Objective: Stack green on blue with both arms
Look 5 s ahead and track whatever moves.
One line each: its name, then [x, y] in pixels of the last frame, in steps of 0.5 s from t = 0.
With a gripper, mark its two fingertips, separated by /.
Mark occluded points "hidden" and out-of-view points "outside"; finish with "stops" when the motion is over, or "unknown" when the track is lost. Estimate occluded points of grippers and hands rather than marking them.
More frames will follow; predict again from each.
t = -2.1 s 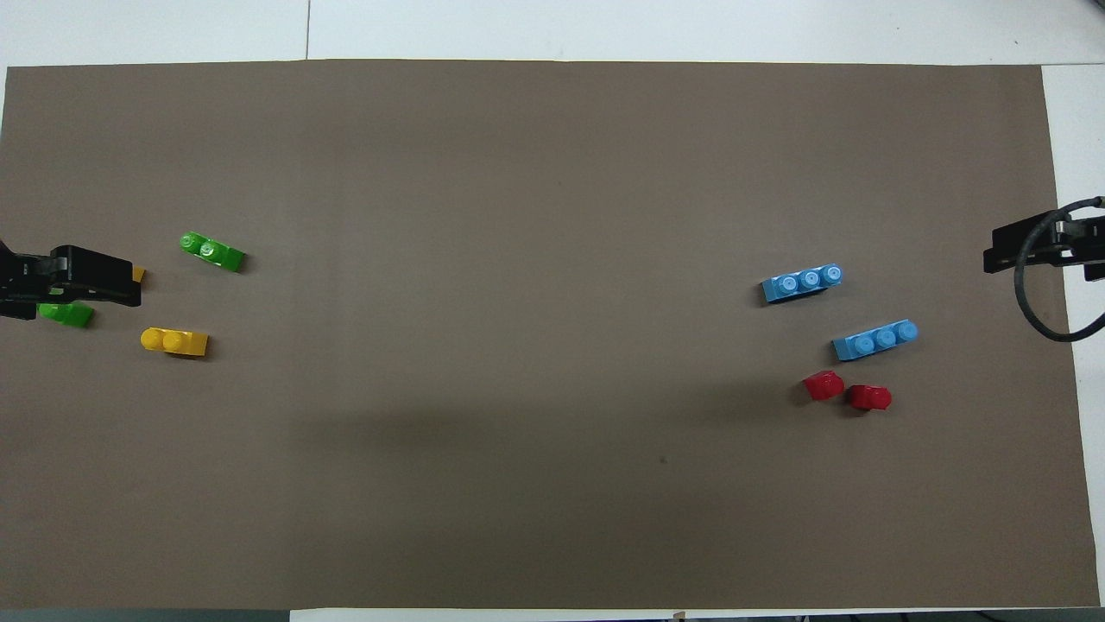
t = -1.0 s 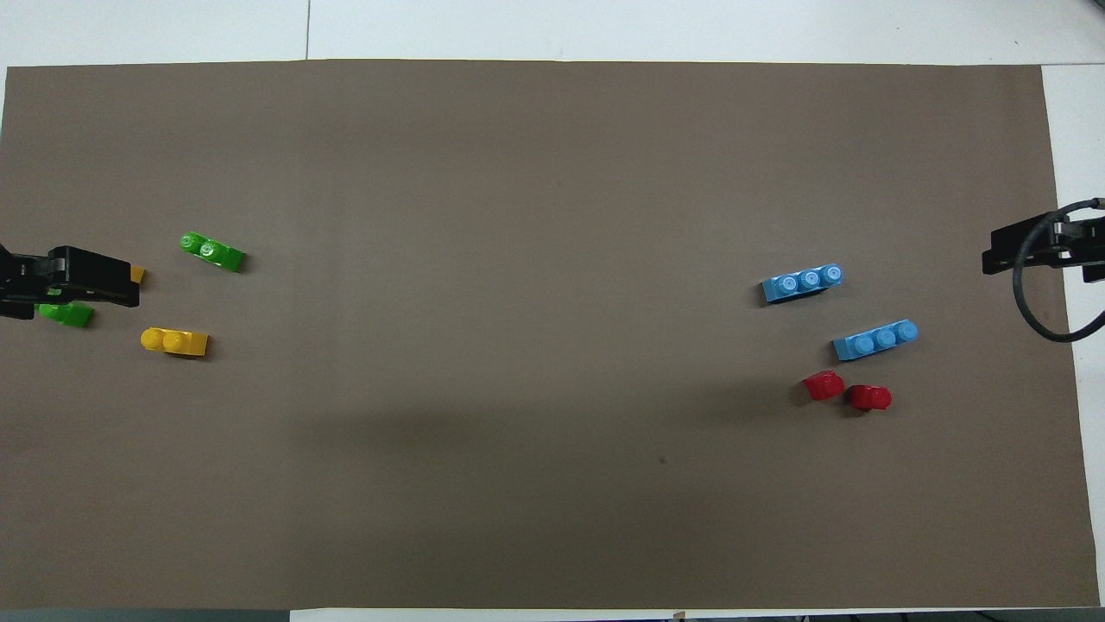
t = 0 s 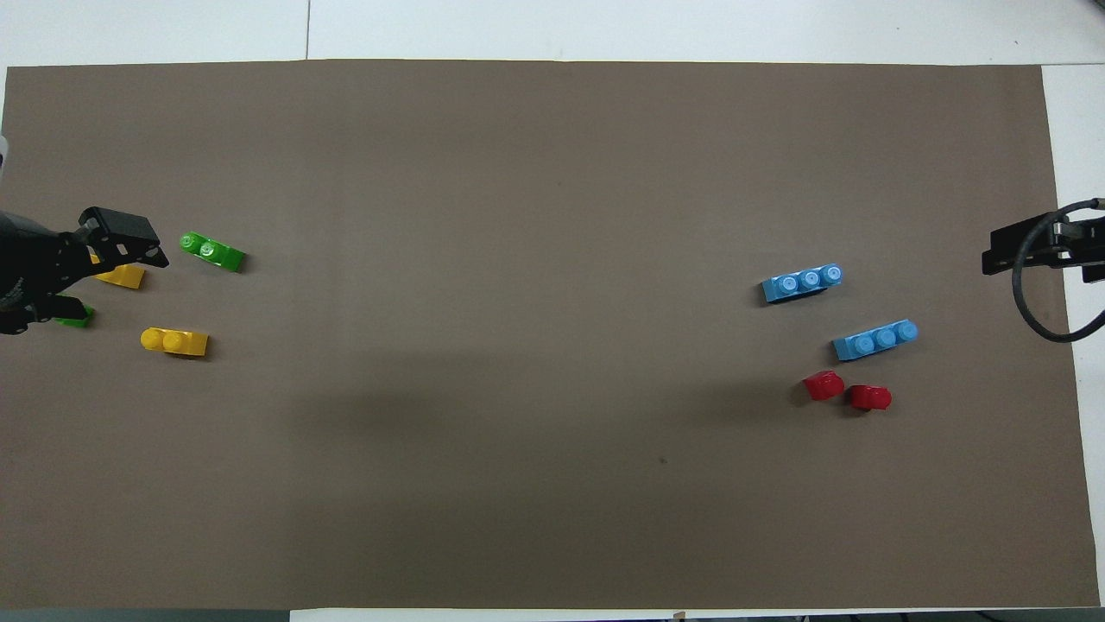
green brick: [212, 252] [212, 252] [212, 252] [212, 252] [212, 252] [212, 252] [212, 250] [211, 244] [214, 239] [216, 234] [243, 241]
robot's left gripper: [160, 239]/[96, 296] [168, 214]/[127, 276] [174, 213]/[142, 273] [181, 216]/[155, 275] [193, 212]/[173, 271] [201, 210]/[183, 267] [203, 219]/[189, 263] [203, 229]/[196, 249] [207, 220]/[200, 241] [213, 221]/[205, 243] [252, 229]/[245, 253]
robot's right gripper: [1086, 269]/[991, 262] [1050, 241]/[964, 220] [964, 231]/[898, 191] [917, 235]/[862, 188] [897, 243]/[848, 195] [885, 253]/[844, 200] [866, 268]/[838, 209] [854, 277]/[831, 217] [848, 280]/[829, 220] [841, 294]/[826, 235] [836, 302]/[823, 243]

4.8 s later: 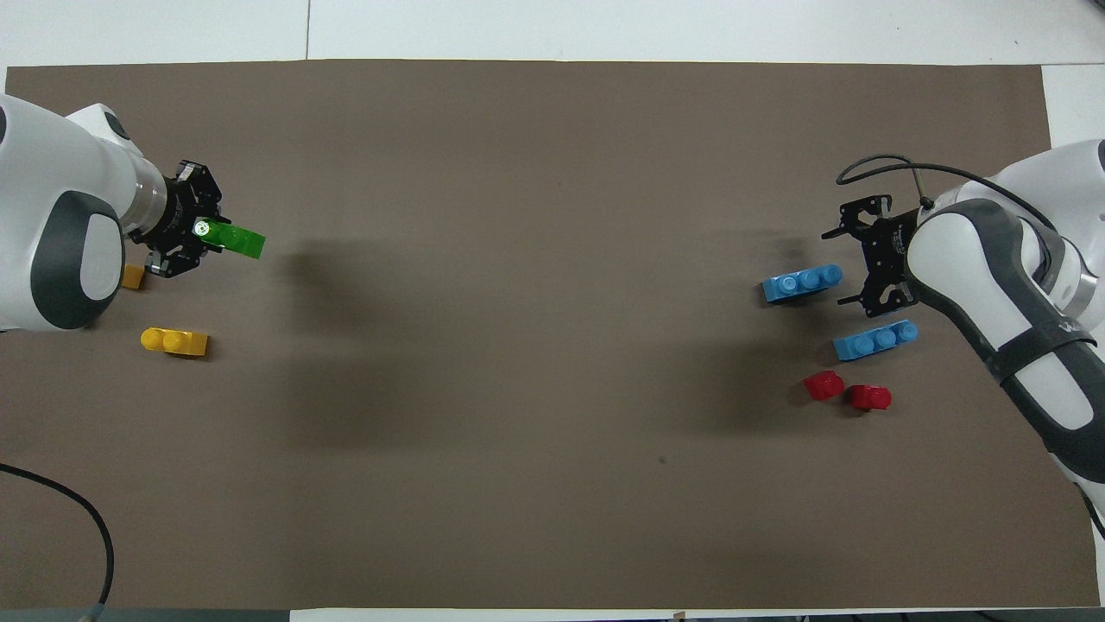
green brick: [230, 237] [265, 248] [268, 249] [268, 249] [277, 250] [313, 254] [360, 260] [425, 273] [458, 284] [488, 294] [517, 304]
long blue brick: [803, 283] [803, 283] [803, 283] [787, 259] [675, 239] [583, 250] [553, 259] [533, 281] [533, 286] stops
robot's left gripper: [244, 226]/[237, 250] [256, 232]/[250, 256] [257, 232]/[250, 257] [257, 232]/[250, 257] [258, 233]/[253, 257] [294, 239]/[292, 264] [360, 245]/[359, 271] [410, 257]/[410, 283] [456, 273]/[456, 298] [481, 281]/[481, 305] [503, 288]/[502, 312]
robot's right gripper: [839, 300]/[824, 241] [835, 302]/[822, 243] [825, 289]/[820, 262] [813, 267]/[810, 245] [691, 245]/[691, 221] [604, 261]/[606, 237] [568, 276]/[571, 253] [554, 295]/[556, 273] stops

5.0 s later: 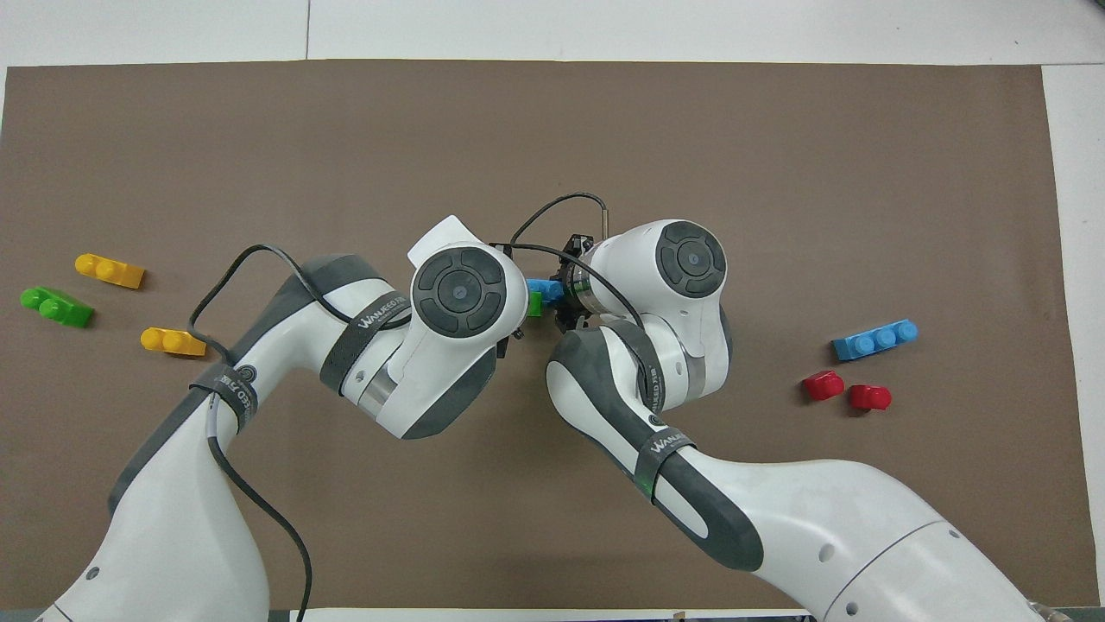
green brick: [518, 304] [518, 299] [519, 294] hidden hidden [523, 282] stops
robot's left gripper: [503, 288]/[502, 311] [504, 281]/[503, 304] [503, 275]/[502, 298] [505, 274]/[504, 297] [503, 258]/[500, 303] [468, 220]/[465, 286] [402, 198]/[392, 264] [335, 201]/[303, 259] [262, 208]/[203, 251] [205, 235]/[123, 255] [169, 263]/[81, 281]
robot's right gripper: [554, 302]/[555, 280] [554, 301]/[555, 280] [554, 301]/[555, 280] [554, 301]/[555, 279] [555, 300]/[556, 278] [573, 302]/[577, 259] [625, 286]/[622, 225] [753, 259]/[723, 201] [842, 253]/[786, 213] [945, 267]/[868, 250] [1035, 272]/[948, 260]

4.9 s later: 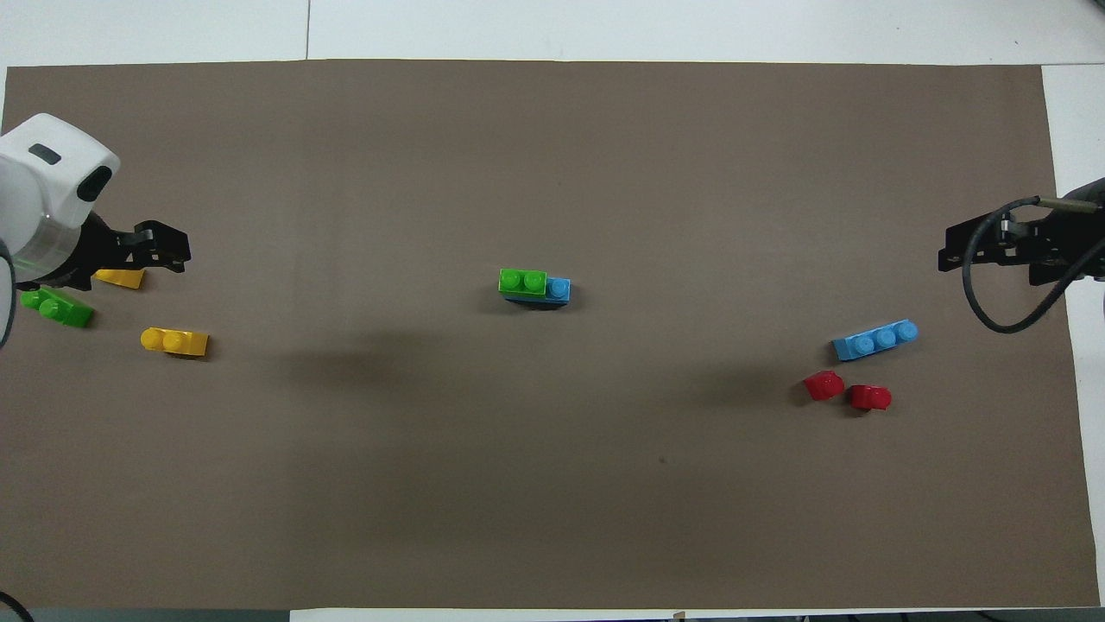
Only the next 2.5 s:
robot's left gripper: [173, 261]/[86, 278] [160, 265]/[72, 285] [167, 266]/[81, 288] [143, 275]/[48, 301] [150, 284]/[55, 302] [144, 285]/[50, 303]
robot's right gripper: [1029, 273]/[943, 260] [1034, 268]/[946, 257] [1039, 265]/[952, 254] [1051, 257]/[961, 253] stops

